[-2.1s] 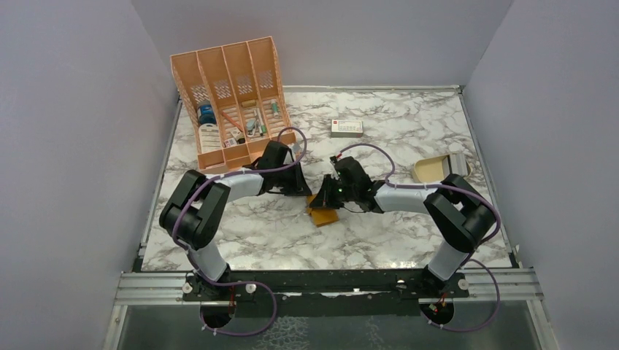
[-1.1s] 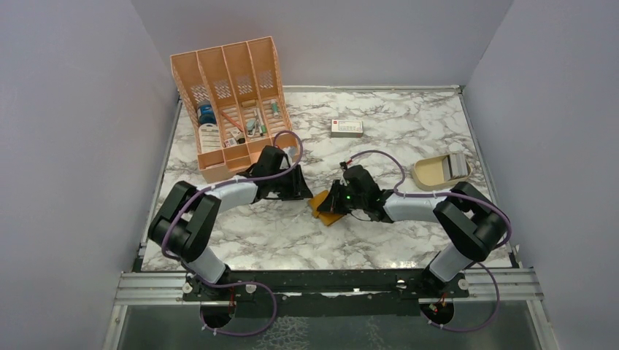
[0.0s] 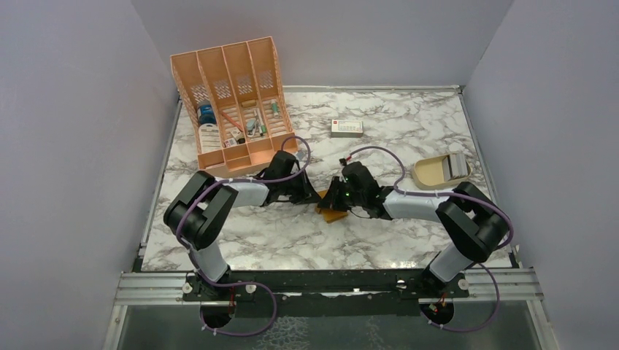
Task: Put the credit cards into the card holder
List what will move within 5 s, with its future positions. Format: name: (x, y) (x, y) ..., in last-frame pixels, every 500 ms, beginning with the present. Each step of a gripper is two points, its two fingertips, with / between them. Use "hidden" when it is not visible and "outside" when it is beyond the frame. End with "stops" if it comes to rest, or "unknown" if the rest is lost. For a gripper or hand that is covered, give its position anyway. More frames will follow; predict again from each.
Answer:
robot's right gripper: (319, 206)/(320, 206) (323, 202)/(324, 203) (328, 202)/(329, 203) (326, 195)/(327, 195) (325, 195)/(326, 195) (323, 194)/(326, 194) (324, 194)/(327, 194) (324, 194)/(328, 194) (325, 194)/(328, 194) stops

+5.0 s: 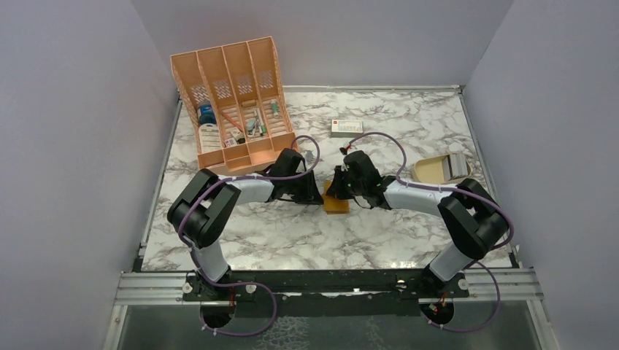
robot's left gripper: (319, 201)/(322, 201) (314, 185)/(320, 183) (321, 185)/(327, 183) (329, 184)/(329, 184) stops

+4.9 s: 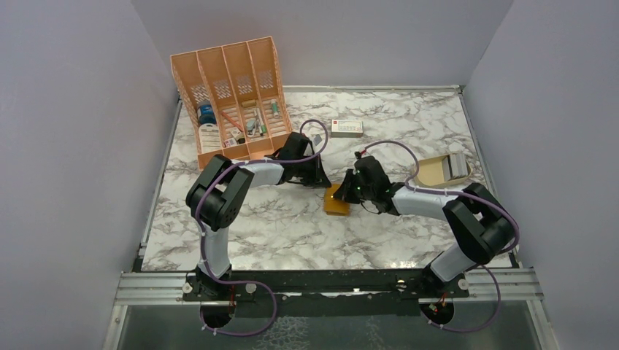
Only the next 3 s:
orange card holder: (337, 200) (337, 200) (340, 200) (345, 200) stops
robot's left gripper: (328, 184)/(328, 184) (328, 184)/(328, 184) (327, 184)/(327, 184) (317, 182)/(318, 181) (313, 178)/(319, 178) (295, 158)/(319, 162) (285, 155)/(310, 161)
robot's right gripper: (336, 195)/(337, 195) (336, 195)/(337, 195) (337, 196)/(338, 196) (337, 195)/(338, 195) (339, 193)/(349, 194) (343, 173)/(366, 173) (368, 170)/(390, 169)

